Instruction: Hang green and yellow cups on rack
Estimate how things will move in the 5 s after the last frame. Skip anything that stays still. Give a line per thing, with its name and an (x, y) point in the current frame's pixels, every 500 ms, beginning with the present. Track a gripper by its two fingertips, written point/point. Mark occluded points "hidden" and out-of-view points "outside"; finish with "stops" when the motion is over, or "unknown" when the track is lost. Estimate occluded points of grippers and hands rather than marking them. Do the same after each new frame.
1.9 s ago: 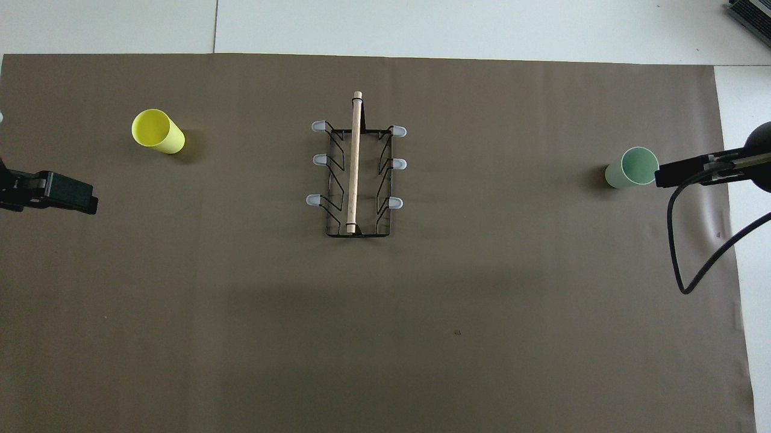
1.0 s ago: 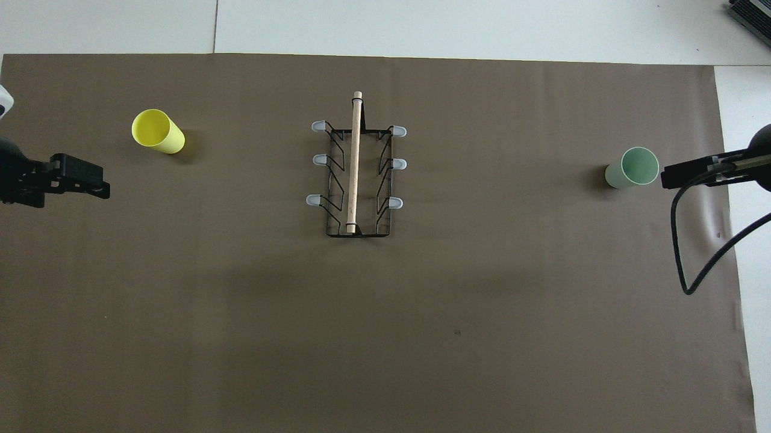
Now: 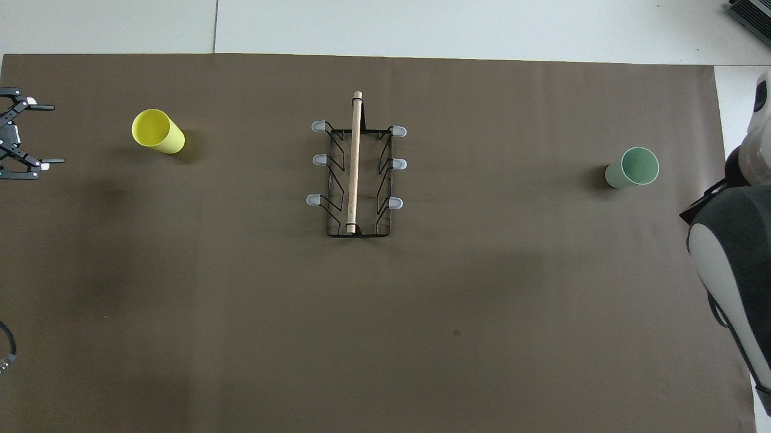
robot's left gripper: (49, 109)/(60, 158) (56, 149)/(89, 179) (90, 161)/(124, 187) (114, 156)/(150, 180) (107, 150)/(144, 175) (109, 145)/(147, 169) (113, 139)/(152, 160) (122, 134)/(161, 153) (127, 129)/(167, 147) (133, 122)/(173, 139) (140, 123)/(179, 139)
robot's right gripper: (752, 171)/(697, 211) (730, 160)/(701, 216) (665, 160)/(653, 211) (635, 170)/(633, 217) (598, 168)/(603, 212) (591, 153)/(602, 195) (599, 152)/(612, 193) (599, 150)/(612, 190) (610, 150)/(624, 189) (611, 153)/(627, 191) (620, 152)/(635, 190)

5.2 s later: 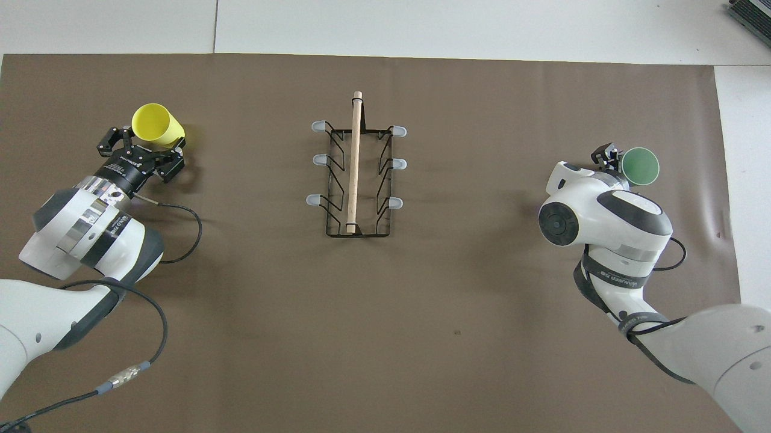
yellow cup: (158, 125) (159, 123) (136, 108) (147, 108) (150, 111) (152, 114) (176, 134) (208, 149) (202, 151) (193, 150) (185, 148)
green cup: (634, 168) (636, 168) (642, 169) (641, 167) hidden hidden (514, 150) (483, 123) (464, 101) (451, 121) (430, 143)
robot's left gripper: (141, 121)/(180, 137) (153, 119)/(182, 131) (132, 98)/(162, 116) (134, 89)/(156, 117) (121, 81)/(127, 117) (132, 86)/(125, 123) (164, 112)/(148, 146) (195, 130)/(177, 164) (188, 129)/(171, 164) (183, 128)/(166, 162) (169, 126)/(152, 161)
robot's right gripper: (620, 153)/(635, 191) (622, 153)/(637, 191) (627, 155)/(640, 181) (625, 152)/(638, 178) (618, 149)/(623, 179) (582, 147)/(574, 179) (523, 141)/(507, 171) (490, 116)/(467, 142) (465, 93)/(441, 116) (466, 104)/(443, 130) (430, 129)/(405, 153)

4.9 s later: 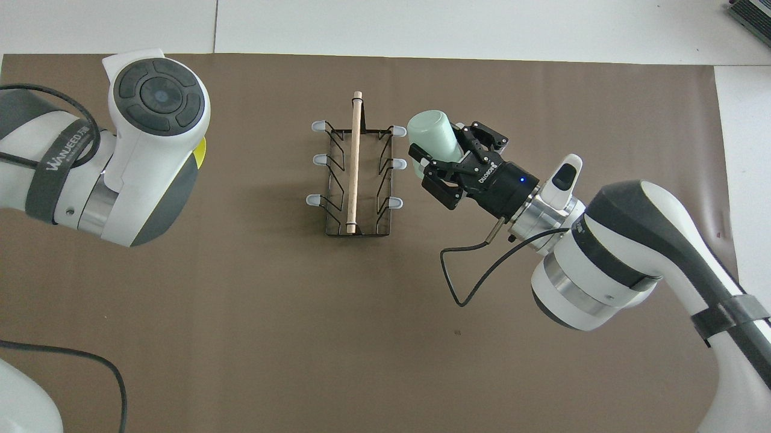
yellow cup: (186, 148) (183, 148) (183, 148) (184, 148) (184, 149) (184, 149) (185, 149) (189, 150) hidden (242, 168) (258, 182)
green cup: (434, 140) (407, 160) (401, 170) (390, 186) (381, 199) (388, 205) stops
robot's left gripper: (171, 126)/(154, 161) (168, 126)/(151, 161) (169, 126)/(151, 161) (171, 127)/(153, 161) (171, 127)/(153, 161) (171, 127)/(153, 161) (172, 127)/(153, 161) (183, 127)/(163, 159) (212, 134)/(188, 164) (245, 157)/(218, 185) (268, 167)/(242, 196)
robot's right gripper: (435, 124)/(411, 149) (409, 145)/(384, 168) (404, 156)/(379, 178) (393, 168)/(370, 190) (381, 183)/(360, 206) (390, 189)/(369, 212) (413, 189)/(382, 215) (435, 188)/(399, 216) (492, 166)/(455, 200) (551, 135)/(521, 176) (589, 128)/(575, 175)

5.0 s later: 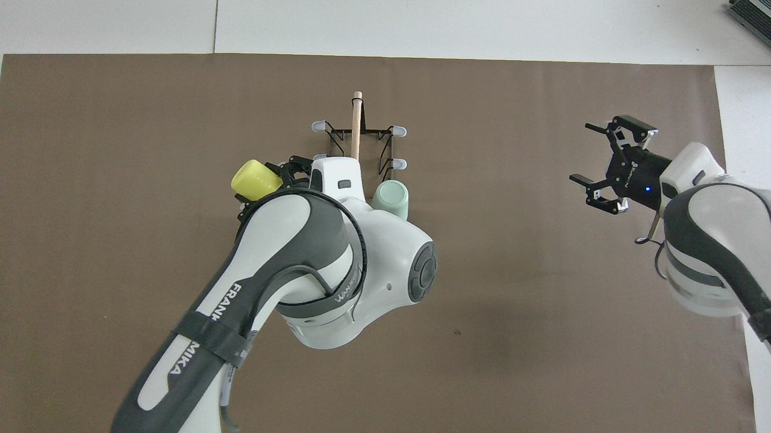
yellow cup: (258, 182) (281, 188) (293, 189) (301, 192) (307, 195) (317, 198) hidden (319, 202) stops
robot's left gripper: (267, 167)/(241, 196) (290, 172)/(266, 200) (301, 172)/(277, 200) (310, 177)/(286, 204) (315, 175)/(286, 210) (311, 169)/(280, 209) (269, 118)/(240, 166) (208, 81)/(180, 130) (179, 72)/(146, 116) (129, 81)/(88, 116) (81, 117)/(32, 142)
robot's right gripper: (588, 128)/(574, 175) (641, 144)/(644, 195) (667, 154)/(671, 209) (680, 172)/(662, 223) (645, 202)/(598, 231) (689, 203)/(636, 220) (670, 208)/(611, 211) (679, 208)/(620, 210) (684, 201)/(624, 203) (687, 194)/(626, 196) (687, 194)/(626, 196)

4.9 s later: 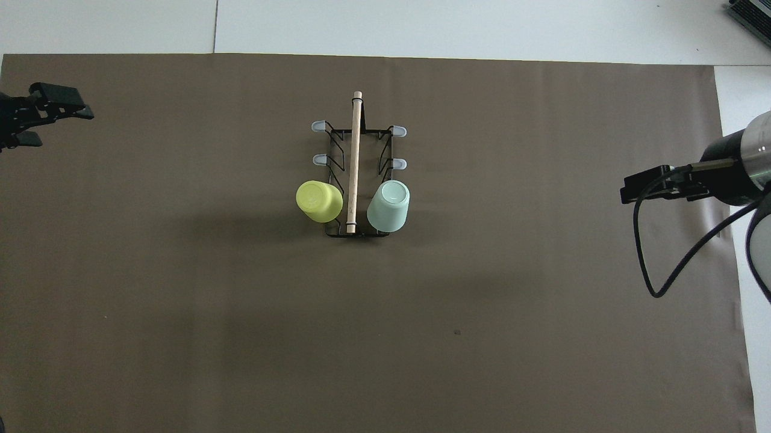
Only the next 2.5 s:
robot's left gripper: (86, 111)/(38, 137) (71, 158)/(13, 174) (60, 202)/outside (84, 217)/(14, 215) (77, 215)/(8, 216) (68, 219)/outside

